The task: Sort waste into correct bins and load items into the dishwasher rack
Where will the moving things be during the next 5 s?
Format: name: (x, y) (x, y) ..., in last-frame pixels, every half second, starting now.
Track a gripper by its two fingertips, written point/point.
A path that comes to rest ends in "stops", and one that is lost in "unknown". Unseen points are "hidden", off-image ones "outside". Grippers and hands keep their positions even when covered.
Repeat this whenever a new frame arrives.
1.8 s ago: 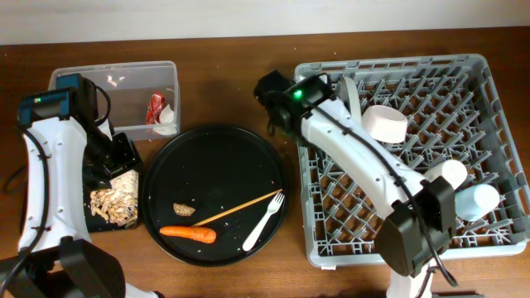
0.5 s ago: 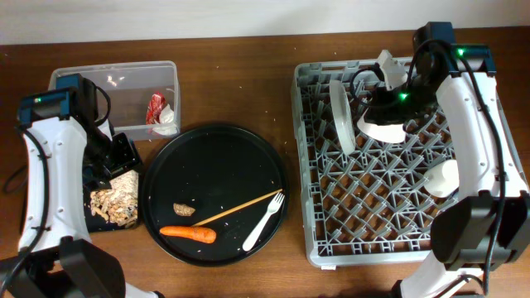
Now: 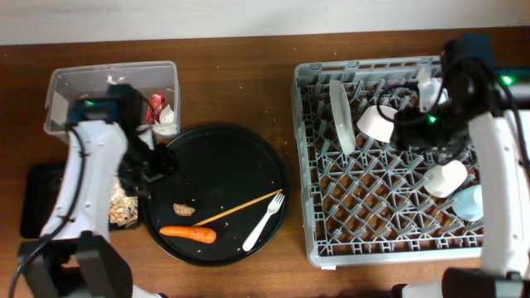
brown food scrap: (184, 209) (185, 210) hidden hidden hidden hidden hidden (79, 209) (79, 209) hidden hidden
orange carrot: (189, 234) (189, 234) (189, 234) (189, 234) (189, 234) (189, 234) (189, 235) (188, 236) (167, 232) (116, 220) (76, 212)
white plastic fork: (264, 221) (264, 221) (264, 221) (264, 221) (264, 221) (264, 221) (264, 221) (264, 221) (262, 224) (256, 231) (252, 236)
robot's left gripper: (148, 193)/(176, 180) (180, 219)/(202, 201) (183, 216)/(190, 210) (83, 205)/(87, 197) (77, 217)/(83, 206) (86, 209)/(94, 190) (196, 227)/(212, 217) (191, 241)/(206, 229) (192, 244)/(205, 233) (169, 210)/(178, 202) (75, 218)/(79, 206)
robot's right gripper: (391, 143)/(421, 144) (391, 151)/(420, 153) stops

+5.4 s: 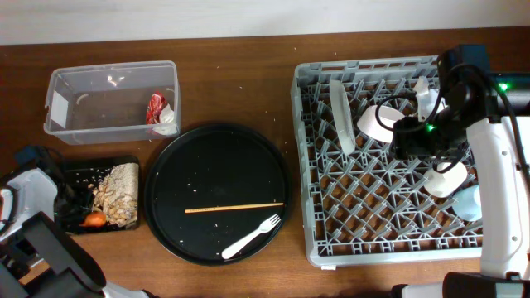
white plastic fork: (252, 236) (252, 236) (252, 236) (252, 237) (255, 230) (259, 229) (306, 201) (326, 198) (316, 205) stops
round black tray: (217, 194) (217, 194) (217, 194) (218, 195) (216, 196) (217, 205) stops
robot's left gripper: (80, 233)/(88, 214) (116, 198)/(133, 180) (117, 212)/(137, 193) (117, 212)/(137, 193) (120, 217)/(140, 199) stops
robot's right gripper: (391, 154)/(420, 155) (366, 154)/(404, 156) (241, 223)/(265, 219) (236, 243)/(259, 244) (252, 229)/(262, 230) (259, 229)/(260, 229) (310, 186)/(311, 186) (327, 196)/(327, 196) (293, 175)/(317, 174) (229, 194)/(255, 204) (234, 188)/(255, 201)

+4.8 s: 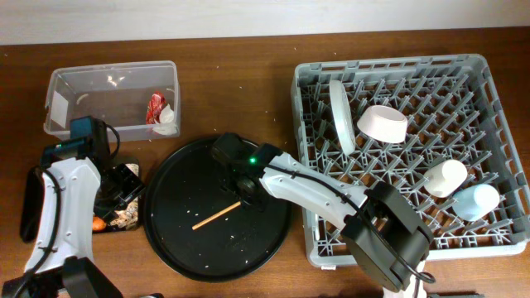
wooden chopstick: (235, 205) (237, 208) (244, 218) (260, 220) (301, 201) (323, 196) (323, 199) (324, 202) stops
robot's left gripper: (119, 216)/(140, 198) (119, 216)/(140, 198) (119, 216)/(140, 198) (119, 216)/(139, 198) (119, 216)/(139, 198) (119, 216)/(140, 198) (137, 207)/(163, 191) (144, 190)/(189, 182) (119, 213)/(169, 209) (117, 220)/(169, 215) (117, 220)/(169, 215)
robot's right gripper: (232, 189)/(254, 203) (241, 194)/(259, 205) (254, 202)/(261, 206) (256, 202)/(257, 202) (302, 165)/(303, 165) (316, 167)/(319, 167) (321, 160)/(342, 158) (372, 166)/(413, 172) (395, 198)/(445, 197) (396, 203)/(447, 202) (391, 209)/(442, 203)

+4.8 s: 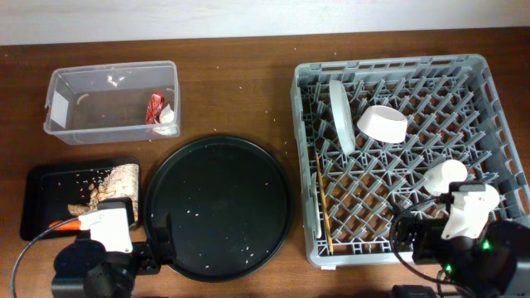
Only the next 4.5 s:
robot's left gripper: (117, 220)/(169, 215) (118, 220)/(169, 216) (118, 220)/(169, 216) (118, 220)/(169, 216) (118, 220)/(169, 216) (134, 208)/(180, 206) (137, 185)/(184, 186) (142, 189)/(187, 190) stops
robot's right gripper: (395, 206)/(446, 204) (376, 192)/(423, 186) (369, 176)/(414, 170) (364, 183)/(407, 177) stops

